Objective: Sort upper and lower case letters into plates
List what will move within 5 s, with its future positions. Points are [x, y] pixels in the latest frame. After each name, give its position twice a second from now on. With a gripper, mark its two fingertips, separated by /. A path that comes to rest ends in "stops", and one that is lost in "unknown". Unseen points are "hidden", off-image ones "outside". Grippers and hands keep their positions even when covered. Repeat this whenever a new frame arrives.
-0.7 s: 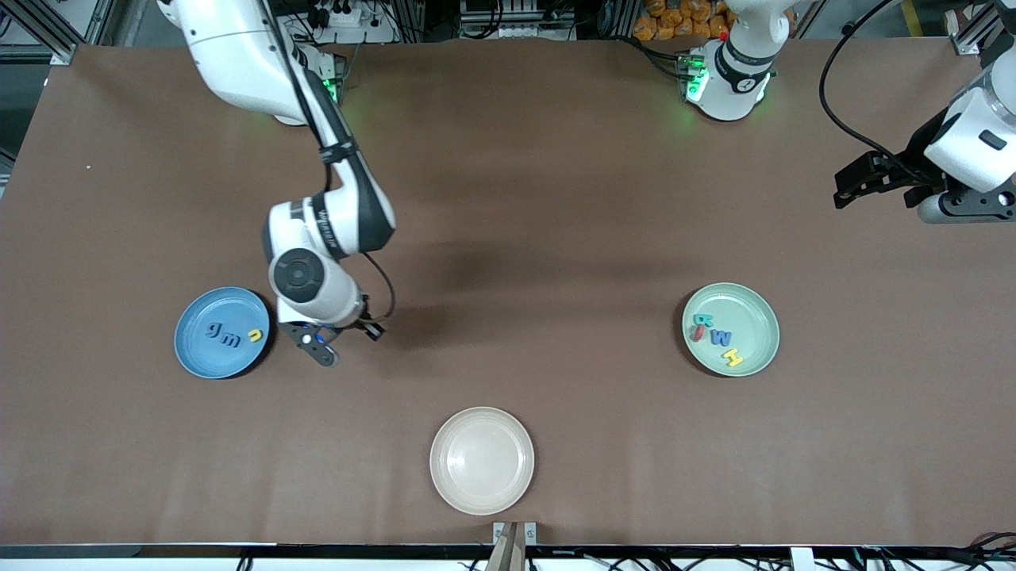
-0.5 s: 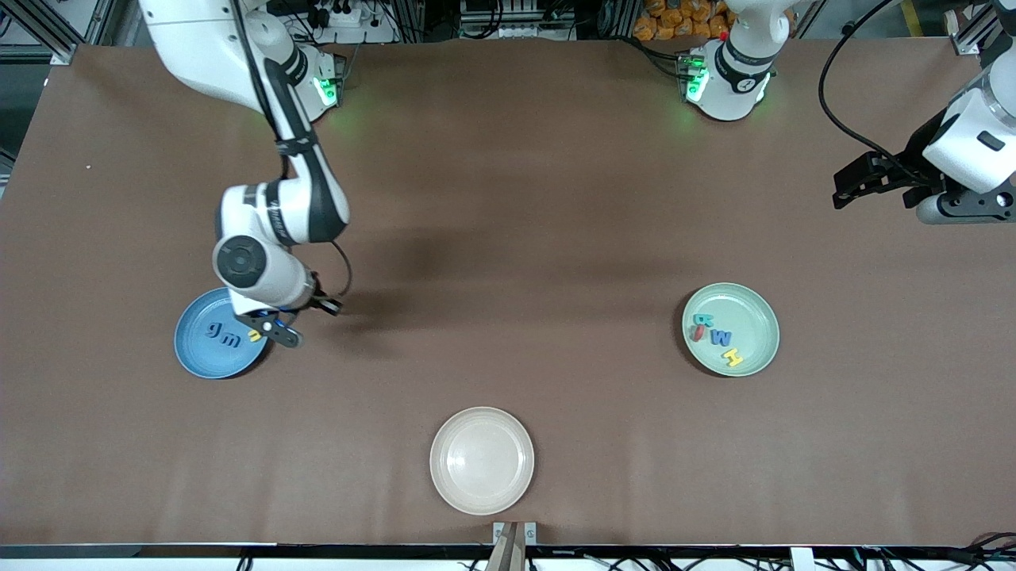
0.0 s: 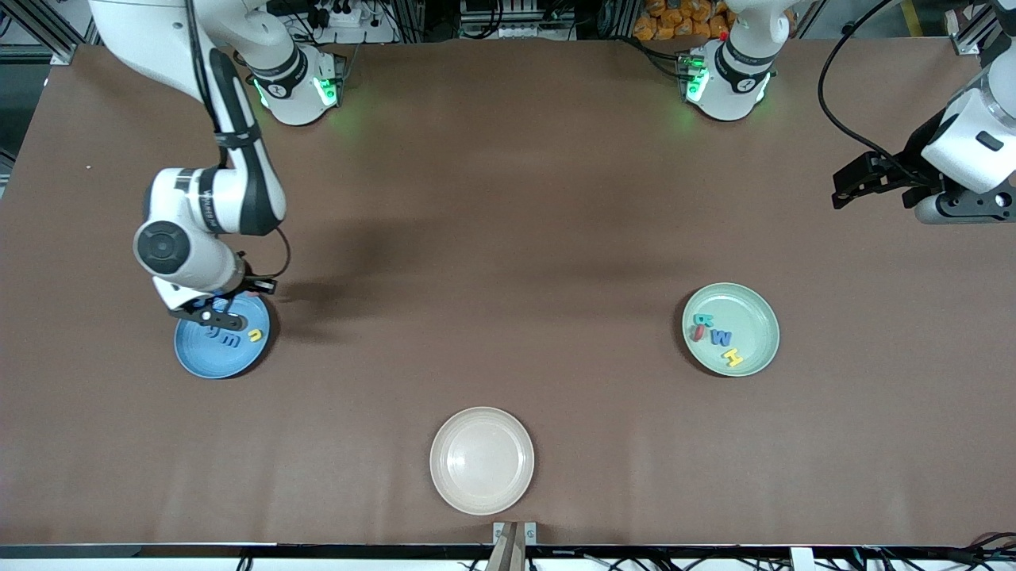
robot's left gripper: [836, 205]/[901, 203] [840, 206]/[905, 203] [844, 208]/[909, 206] [847, 209]/[912, 206] [854, 218]/[918, 214] [854, 219]/[919, 216] [857, 219]/[922, 216] [869, 219]/[936, 215] stops
robot's right gripper: [248, 285]/[261, 288] [193, 295]/[206, 297] [197, 304]/[218, 307] [176, 309]/[221, 315] [156, 312]/[199, 317] [177, 313]/[219, 313] [191, 296]/[237, 291] [179, 271]/[229, 264] [113, 251]/[174, 243] [60, 212]/[130, 203] [65, 211]/[134, 204]

